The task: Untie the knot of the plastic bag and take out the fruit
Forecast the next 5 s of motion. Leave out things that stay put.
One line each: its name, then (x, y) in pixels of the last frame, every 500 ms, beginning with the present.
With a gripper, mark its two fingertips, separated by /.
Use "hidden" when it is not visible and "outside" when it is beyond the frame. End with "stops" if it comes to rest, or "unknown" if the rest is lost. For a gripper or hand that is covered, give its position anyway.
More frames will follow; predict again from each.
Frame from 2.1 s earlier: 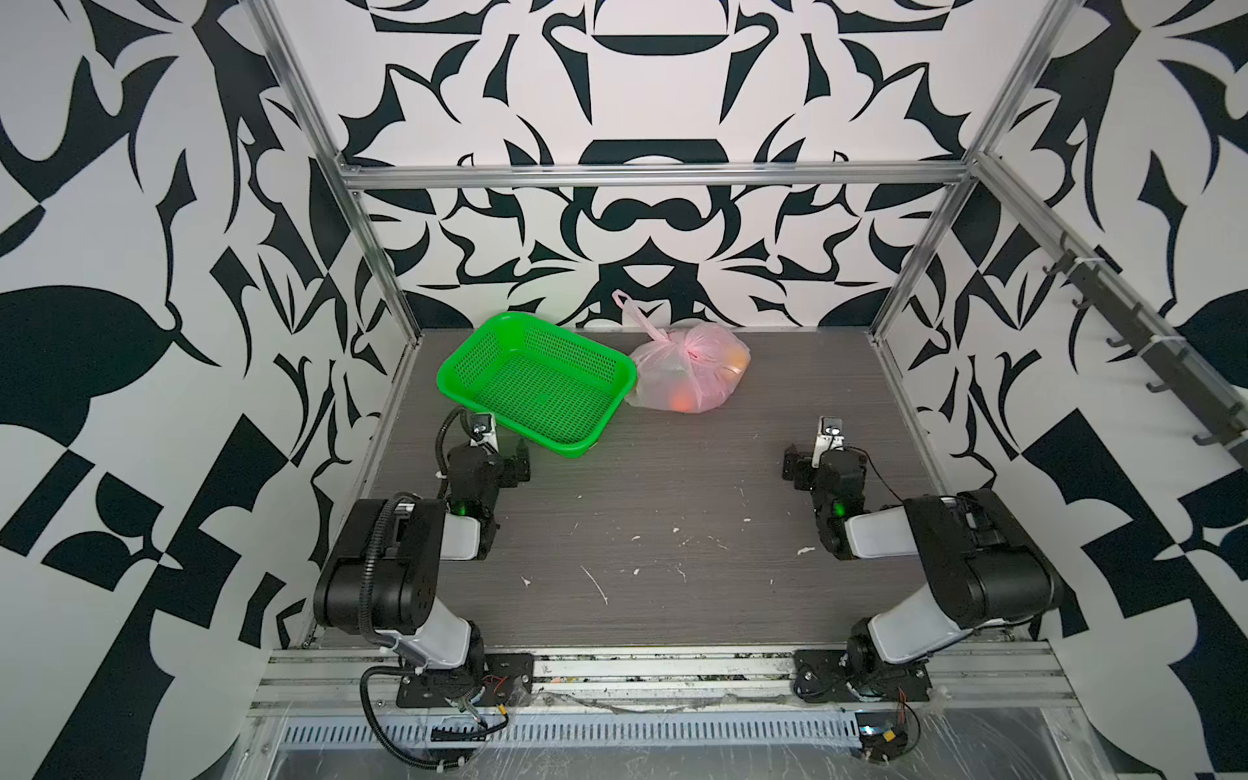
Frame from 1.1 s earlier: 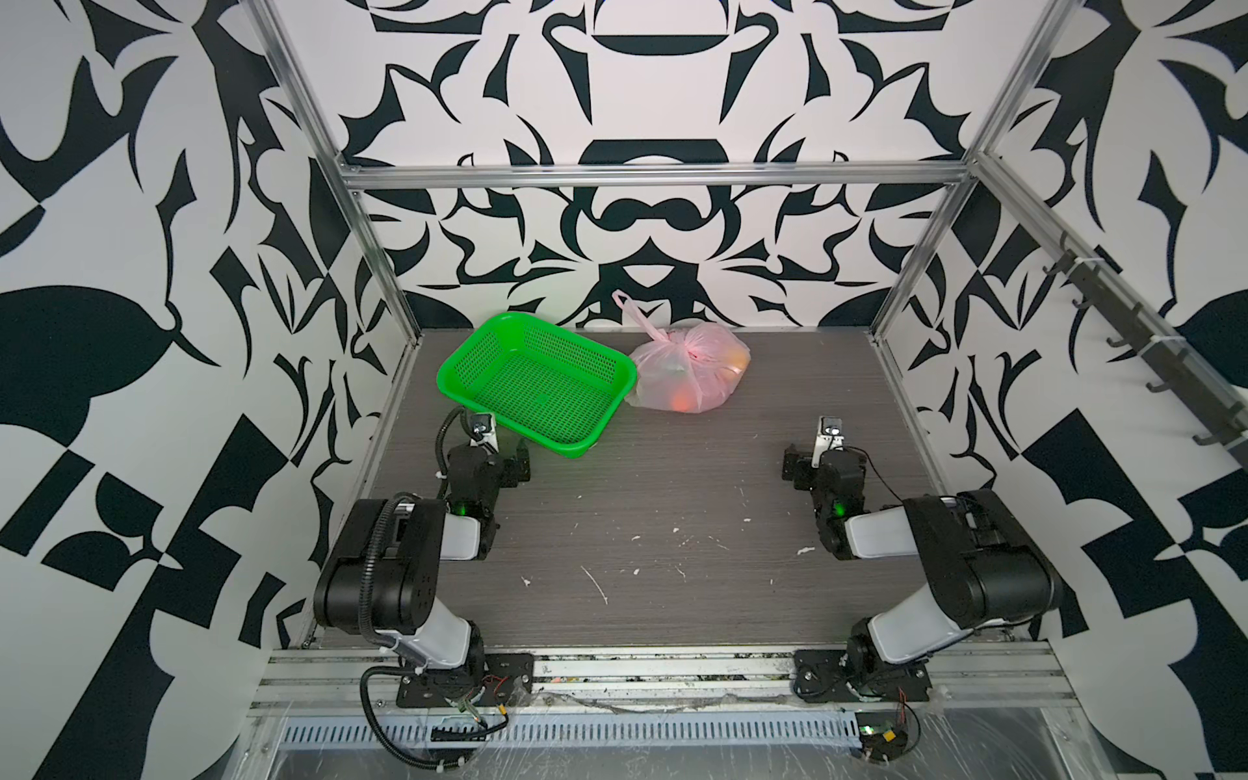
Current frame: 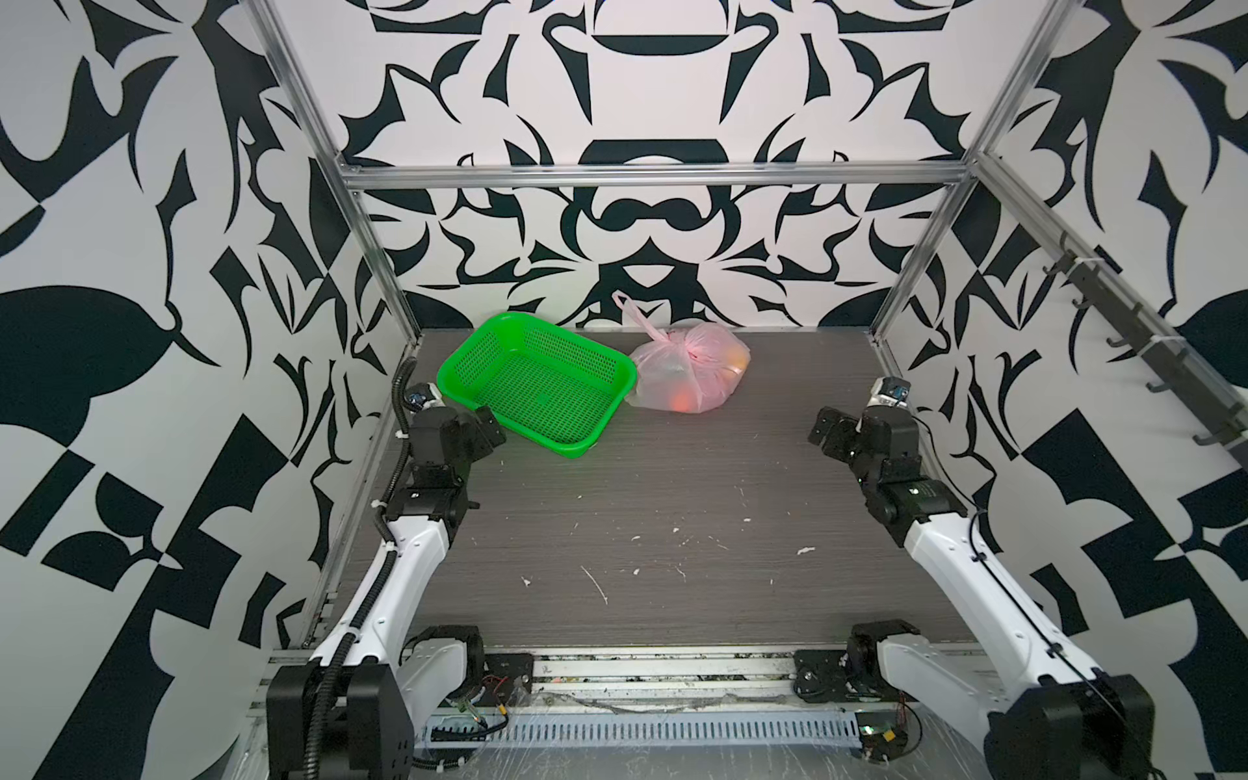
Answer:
green plastic basket: (536, 380) (536, 380) (536, 380) (537, 381) (538, 387) (534, 408) (538, 409) (637, 460) (706, 489) (743, 495) (769, 499)
left gripper: (487, 411)/(501, 435) (503, 398)/(516, 422) (511, 400)/(521, 419) (510, 402)/(514, 417) (505, 410)/(505, 420) (485, 424)/(487, 434) (478, 432)/(480, 442) (566, 454)/(567, 465) (633, 468)/(632, 480) (674, 476)/(673, 488) (703, 482)/(701, 493)
right gripper: (811, 437)/(821, 411) (766, 450)/(773, 423) (751, 455)/(757, 426) (751, 456)/(757, 428) (750, 457)/(756, 429) (747, 458)/(753, 429) (741, 458)/(749, 429) (797, 441)/(807, 413) (828, 436)/(839, 408) (833, 442)/(845, 414) (834, 447)/(846, 417)

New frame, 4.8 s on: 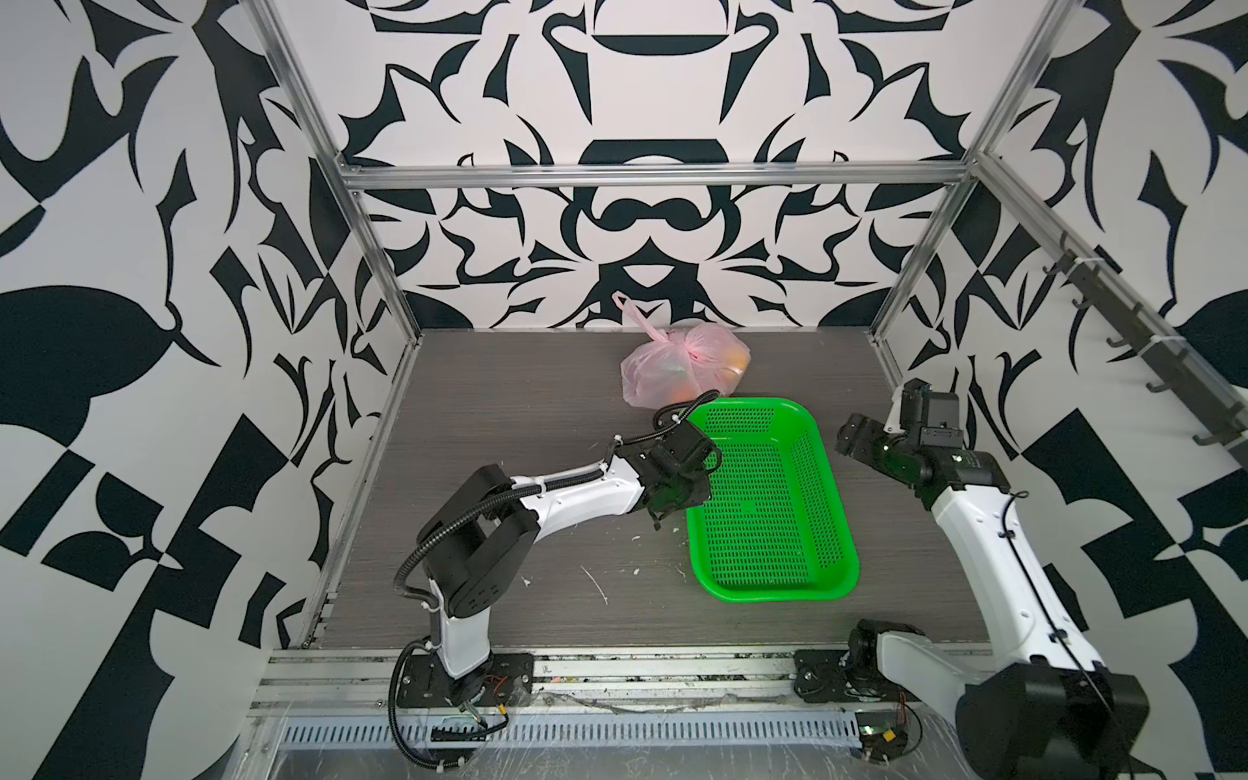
pink plastic bag: (684, 367) (684, 367) (684, 367) (684, 367) (684, 367) (685, 367) (686, 367) (685, 370) (665, 389) (621, 423) (592, 448)
orange fruit: (683, 398) (683, 398) (683, 398) (683, 398) (683, 398) (683, 398) (683, 398) (683, 399) (665, 414) (622, 448) (586, 471)
left gripper: (702, 482)/(700, 493) (705, 480)/(703, 493) (709, 472)/(705, 490) (678, 411)/(677, 436) (664, 342)/(664, 363) (676, 352)/(674, 372) (675, 355)/(673, 370) (667, 365)/(665, 376) (636, 390)/(634, 400) (591, 426)/(589, 436) (559, 449)/(557, 459)
right gripper: (837, 447)/(848, 417) (830, 447)/(842, 417) (827, 447)/(839, 417) (826, 449)/(838, 420) (824, 452)/(835, 423) (818, 450)/(830, 423) (815, 448)/(827, 421) (812, 447)/(824, 419) (792, 450)/(803, 422) (734, 443)/(739, 416) (657, 427)/(653, 402)

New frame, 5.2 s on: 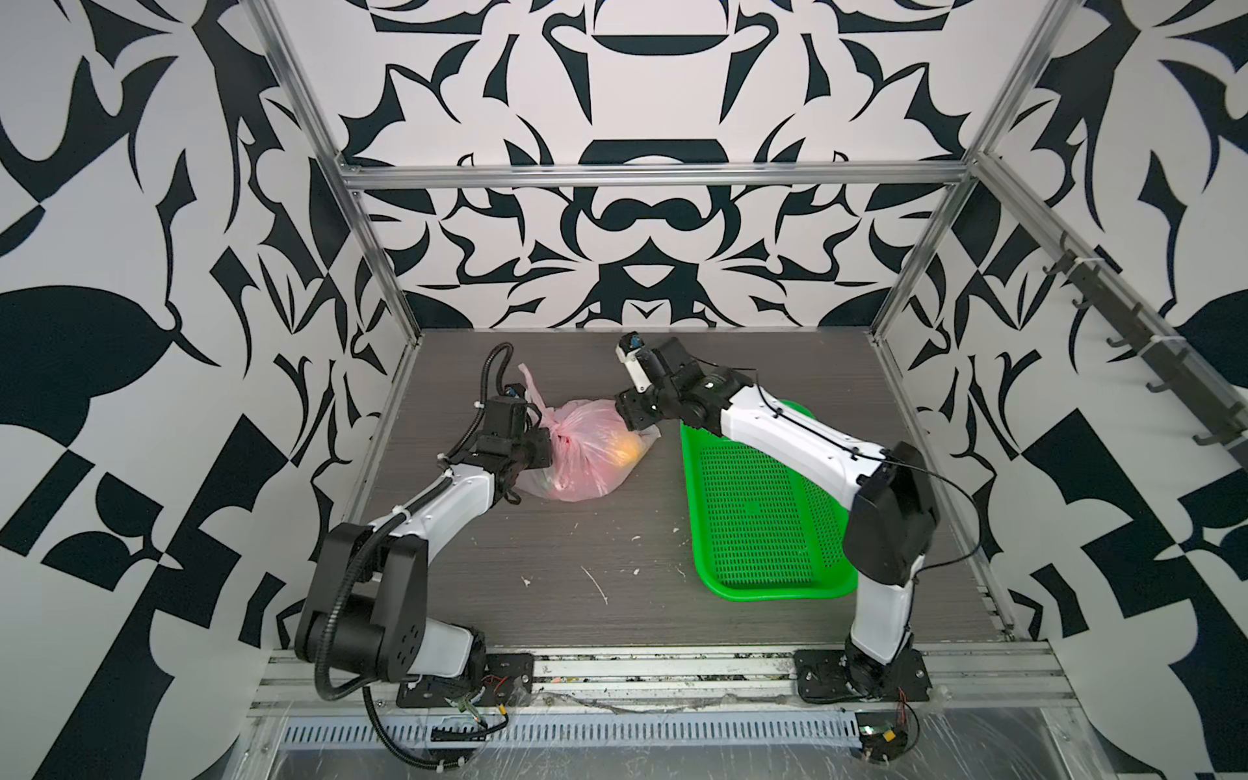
left gripper: (550, 445)/(548, 454) (556, 431)/(554, 441) (552, 433)/(550, 443) (526, 450)/(526, 460) (507, 463)/(509, 470) (510, 467)/(512, 475) (511, 471)/(513, 479) (511, 471)/(513, 480) (517, 466)/(518, 478) (545, 445)/(543, 458) (574, 424)/(569, 439)
right gripper: (626, 427)/(618, 404) (585, 433)/(575, 415) (592, 432)/(586, 423) (615, 442)/(611, 432) (635, 449)/(630, 438) (606, 458)/(598, 441) (576, 462)/(568, 449) (591, 456)/(586, 446) (621, 447)/(617, 437) stops

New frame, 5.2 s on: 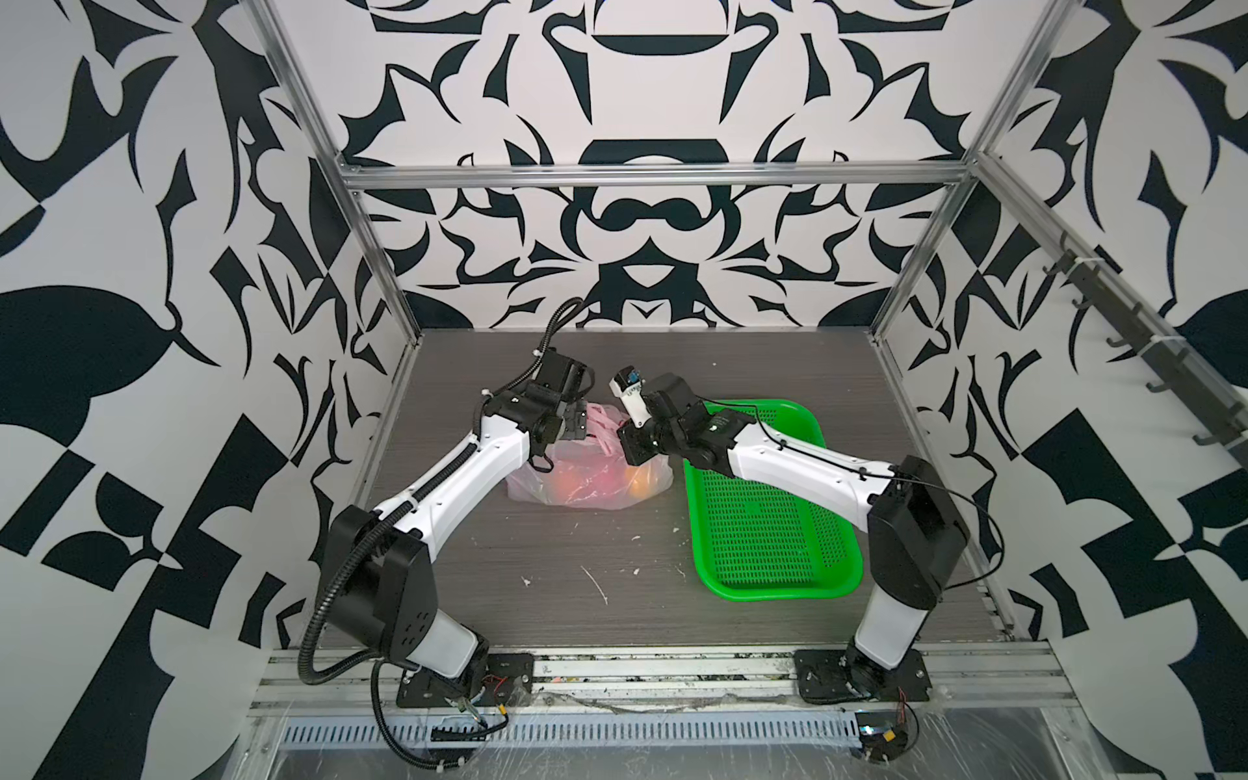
left gripper: (585, 415)/(579, 431) (558, 414)/(555, 421) (531, 424)/(530, 432) (534, 442)/(535, 449) (534, 447)/(536, 455) (534, 448)/(536, 455) (534, 448)/(536, 456) (534, 454)/(536, 461) stops
right gripper: (626, 448)/(622, 439) (634, 447)/(630, 437) (646, 447)/(642, 438) (641, 459)/(638, 449) (626, 476)/(624, 465) (618, 489)/(616, 477) (610, 501)/(608, 489) (597, 496)/(596, 484) (591, 480)/(592, 470) (585, 465)/(588, 455) (590, 446)/(594, 437)

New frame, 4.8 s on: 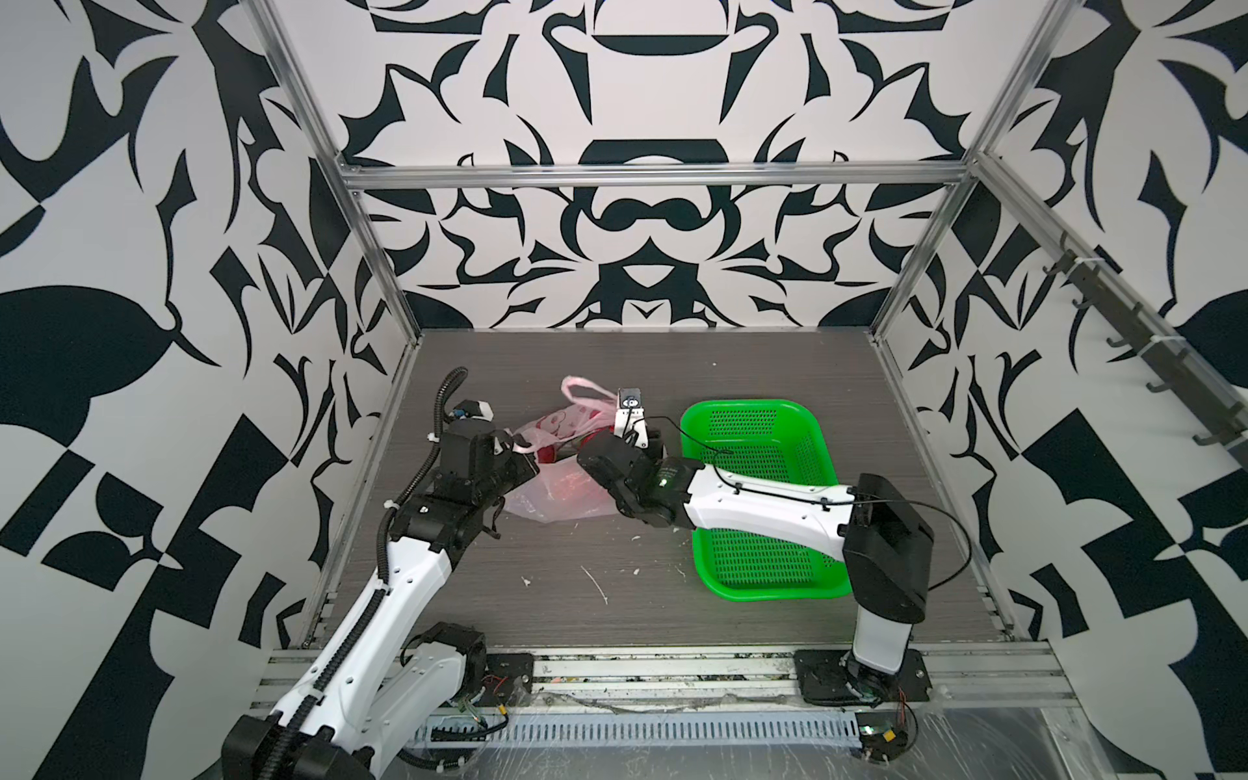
pink plastic bag: (581, 462) (581, 462) (581, 464) (583, 450) (577, 430) (577, 448) (579, 477) stops
left gripper: (532, 462)/(534, 470) (532, 464)/(534, 472) (532, 466)/(534, 474) (527, 413)/(528, 421) (524, 375)/(526, 383) (522, 419)/(523, 427) (522, 485)/(521, 493) (523, 494)/(521, 502) (523, 489)/(522, 496) (523, 488)/(523, 496) (525, 500)/(523, 507)
right gripper: (581, 456)/(585, 447) (603, 431)/(606, 423) (610, 431)/(614, 423) (610, 413)/(612, 404) (607, 389)/(609, 379) (612, 432)/(614, 422) (622, 488)/(623, 479) (617, 514)/(617, 501) (603, 540)/(601, 522) (572, 537)/(570, 516) (541, 509)/(546, 490)

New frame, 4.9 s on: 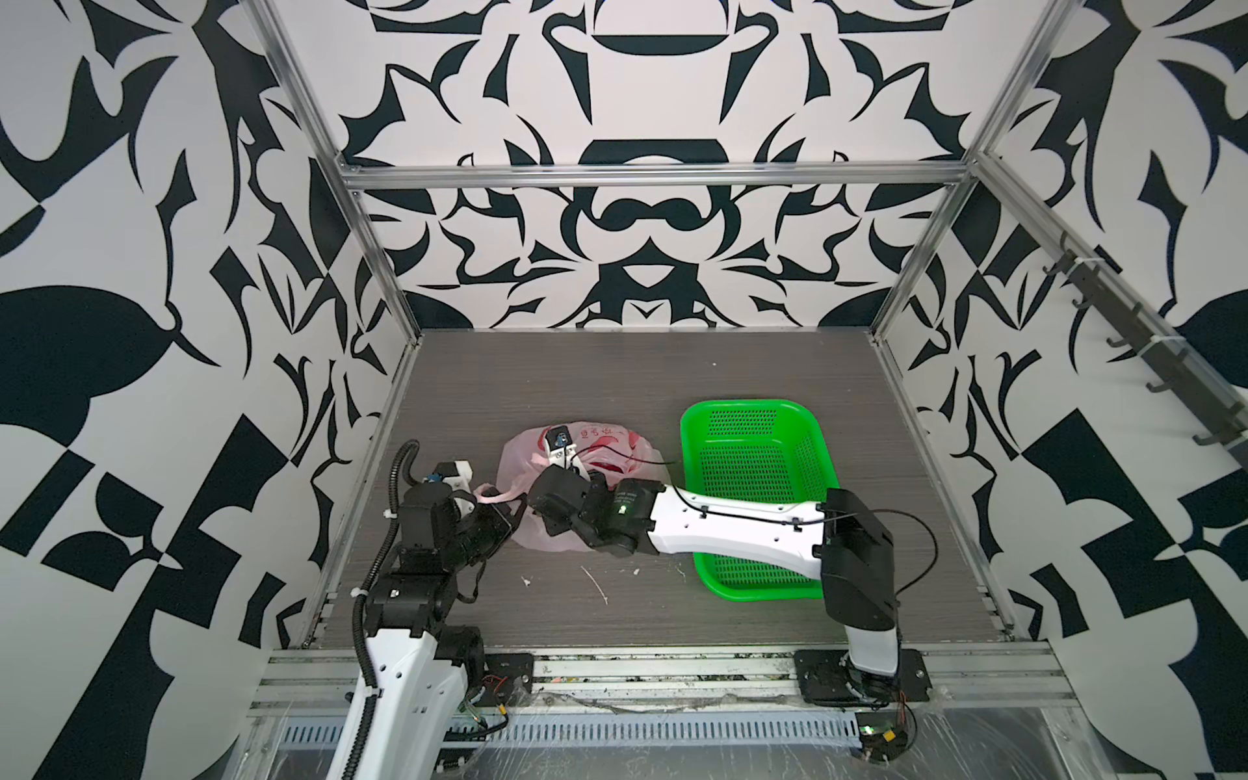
right gripper: (536, 507)/(540, 489) (560, 515)/(569, 493) (554, 516)/(562, 493) (549, 518)/(554, 493) (545, 518)/(550, 493) (542, 515)/(550, 492) (540, 515)/(552, 493) (541, 514)/(555, 493) (544, 513)/(558, 493) (546, 513)/(559, 493) (543, 511)/(550, 487)

